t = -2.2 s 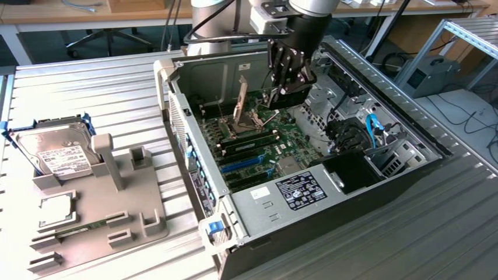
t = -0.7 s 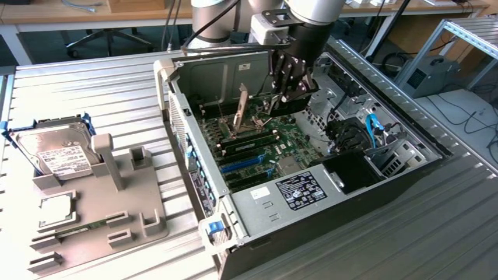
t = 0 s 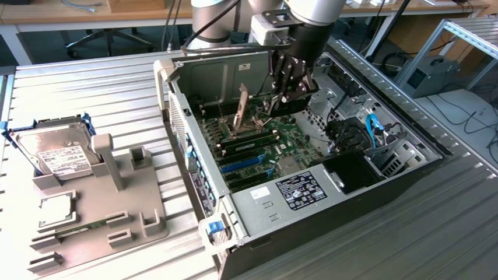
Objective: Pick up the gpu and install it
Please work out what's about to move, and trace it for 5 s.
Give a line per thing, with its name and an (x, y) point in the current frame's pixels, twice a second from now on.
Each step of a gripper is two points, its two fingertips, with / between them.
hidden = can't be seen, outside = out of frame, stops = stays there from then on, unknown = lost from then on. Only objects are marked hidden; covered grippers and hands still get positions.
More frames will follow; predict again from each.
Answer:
graphics card with metal bracket: (275, 107) (274, 108) (273, 110) (272, 112) (271, 114) (270, 116) (269, 119) (264, 124) (256, 135) (244, 151) (244, 152)
gripper: (276, 101)/(280, 107) (276, 102)/(280, 108) (275, 104)/(279, 110) (274, 106)/(278, 112) (274, 109)/(278, 115) (273, 111)/(277, 117) (272, 113)/(276, 119) (269, 116)/(273, 122) (258, 131)/(262, 138) (245, 147)/(249, 153) (242, 148)/(245, 155)

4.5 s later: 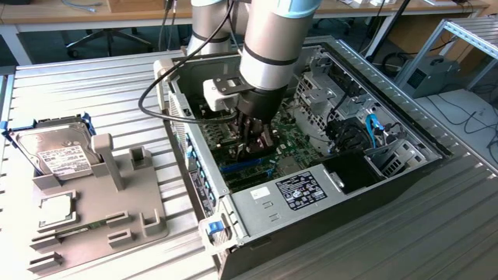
gripper: (245, 147)/(249, 153) (242, 148)/(245, 155) (242, 150)/(245, 156) (242, 150)/(245, 157) (241, 151)/(245, 157) (241, 151)/(245, 157) (241, 150)/(245, 159) (240, 148)/(246, 159) (241, 142)/(247, 154) (242, 136)/(249, 148) (247, 137)/(251, 144)

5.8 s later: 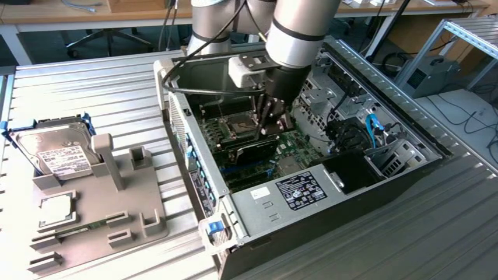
gripper: (263, 137)/(263, 137) (269, 135)/(269, 135) (269, 135)/(269, 135) (269, 135)/(269, 135) (265, 136)/(265, 137) (254, 139)/(255, 140) (249, 142)/(250, 142) (242, 143)/(242, 143) (235, 147)/(235, 147) (230, 149)/(231, 149) (228, 150)/(229, 150)

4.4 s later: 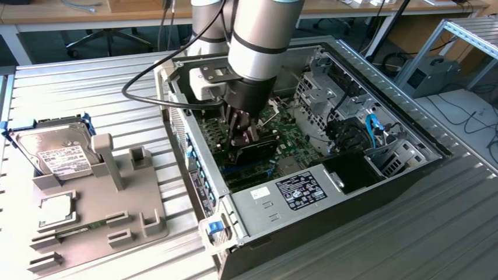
gripper: (231, 148)/(231, 149) (229, 150)/(229, 150) (228, 151)/(228, 151) (226, 152)/(226, 152) (226, 152)/(226, 153) (226, 152)/(226, 153) (227, 148)/(227, 148) (234, 144)/(234, 144) (243, 141)/(243, 142) (252, 138)/(252, 139) (262, 135)/(262, 135)

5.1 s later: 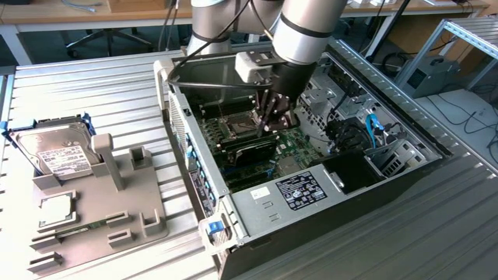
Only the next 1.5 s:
gripper: (263, 134)/(263, 134) (272, 130)/(272, 130) (276, 125)/(276, 125) (278, 120)/(278, 120)

